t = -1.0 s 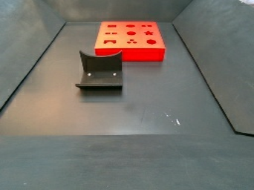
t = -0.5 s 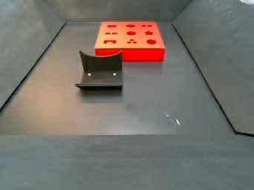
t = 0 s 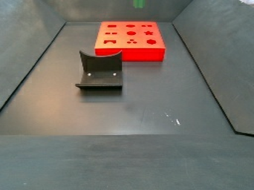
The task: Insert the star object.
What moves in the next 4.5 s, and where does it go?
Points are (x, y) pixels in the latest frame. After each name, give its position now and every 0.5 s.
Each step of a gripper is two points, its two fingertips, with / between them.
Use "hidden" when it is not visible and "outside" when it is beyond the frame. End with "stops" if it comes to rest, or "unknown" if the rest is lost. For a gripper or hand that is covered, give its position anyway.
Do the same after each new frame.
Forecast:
green star-shaped peg: (139, 4) (140, 10) (146, 12) (148, 15) (148, 16) (149, 17) (150, 17) (149, 18) stops
robot gripper: outside outside outside outside outside outside (145, 6)/(156, 3) (144, 11)/(155, 8) (143, 14)/(155, 11) (143, 15)/(154, 13)

